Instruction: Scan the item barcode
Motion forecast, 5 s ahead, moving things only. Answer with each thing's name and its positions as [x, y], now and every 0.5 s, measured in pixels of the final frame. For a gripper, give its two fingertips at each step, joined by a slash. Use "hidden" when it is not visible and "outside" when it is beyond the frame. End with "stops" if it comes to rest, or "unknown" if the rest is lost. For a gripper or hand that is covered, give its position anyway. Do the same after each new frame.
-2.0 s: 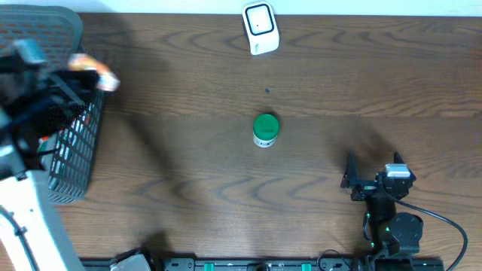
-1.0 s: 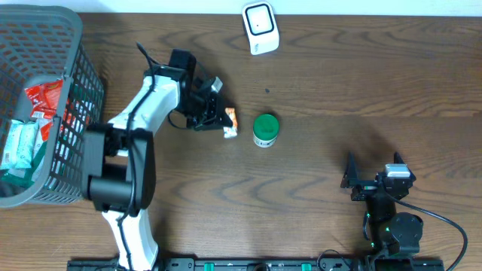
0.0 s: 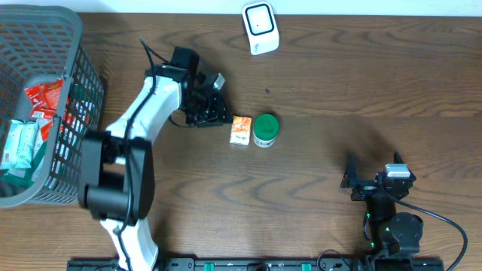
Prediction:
white jar with green lid: [265, 130] [265, 130] [265, 130] [265, 130] [265, 130] [267, 131] [269, 131] [271, 132] [277, 133] stops
robot's left gripper: [225, 122]/[232, 121] [237, 125]/[240, 125] [233, 130]/[236, 130] [233, 131]/[236, 131] [224, 131]/[226, 132] [216, 129]/[219, 130] [236, 115]/[239, 116] [258, 127]/[260, 128] [247, 123]/[258, 125] [247, 125]/[257, 128] [243, 129]/[253, 132]

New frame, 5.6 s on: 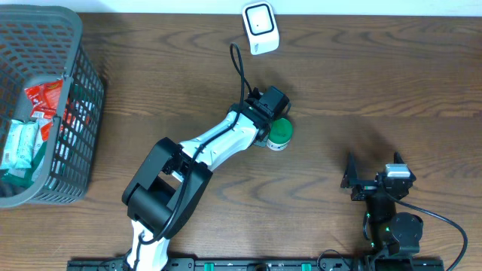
small orange and white box: hidden hidden hidden hidden hidden hidden [241, 114] [249, 117] [249, 123] [250, 124] [255, 127]
robot's left gripper: [242, 129]/[250, 132] [243, 130]/[247, 131] [241, 130]/[250, 132] [241, 130]/[250, 133] [243, 131]/[245, 131] [242, 121]/[243, 121] [240, 110]/[241, 110] [248, 115]/[248, 115] [247, 120]/[248, 120] [246, 121]/[249, 120] [242, 121]/[251, 118]

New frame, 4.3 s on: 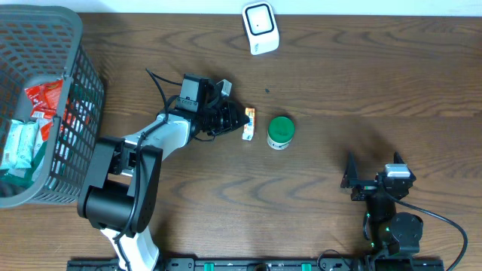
small orange and white box: [249, 123] [253, 126] [258, 128] [256, 127] [250, 125] [247, 125] [247, 126] [247, 127] [248, 129] [257, 132] [257, 132]
robot's left gripper: [247, 120]/[248, 120] [243, 122]/[251, 119] [244, 119]/[250, 117] [247, 131]/[253, 131] [228, 131]/[235, 131] [212, 113]/[232, 113] [228, 112]/[252, 111] [230, 121]/[249, 120] [242, 125]/[249, 124] [251, 128]/[261, 129] [248, 124]/[265, 124]

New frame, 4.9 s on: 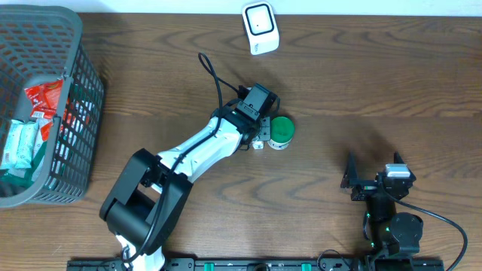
red stick sachet: [54, 116] [54, 116] [54, 116] [54, 116] [54, 116] hidden hidden hidden hidden [69, 105] [185, 119]
robot's left gripper: [248, 127]/[265, 127] [213, 83]/[236, 82] [33, 56]/[58, 37] [3, 101]/[17, 78] [35, 117]/[48, 98] [54, 125]/[65, 109] [58, 127]/[67, 113] [63, 126]/[68, 119] [32, 97]/[32, 95] [73, 88]/[74, 87] [196, 112]/[197, 111]

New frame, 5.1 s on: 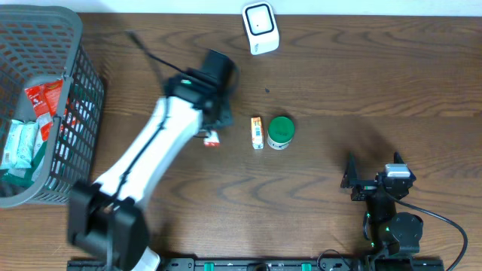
red stick sachet: [209, 121] [227, 129] [232, 133] stops
red snack bag: [51, 109] [51, 109] [51, 109] [51, 109] [51, 109] [51, 109] [51, 109] [51, 109] [52, 109] [53, 108] [41, 89]
robot's left gripper: [210, 120]/[211, 120] [232, 135]/[234, 135] [224, 133]/[239, 132] [228, 123]/[230, 123] [102, 38]/[129, 24] outside [15, 97]/[46, 76] [43, 104]/[73, 88] [48, 113]/[73, 102] [57, 110]/[64, 107] [34, 84]/[36, 84]

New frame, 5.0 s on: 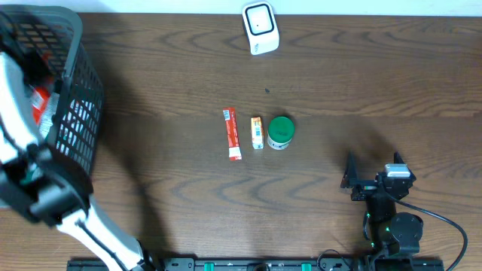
red snack bag: [41, 89] [77, 115] [76, 117] [75, 118] [74, 120] [73, 120] [69, 118] [46, 102] [27, 64] [124, 67] [200, 105]
robot's left gripper: [34, 84]/[36, 84] outside outside/[25, 56] [33, 114]/[66, 97] [54, 125]/[83, 109] [59, 123]/[80, 112] [66, 123]/[81, 115] [57, 115]/[59, 114] outside [128, 70]/[132, 68] [195, 107]/[198, 106]

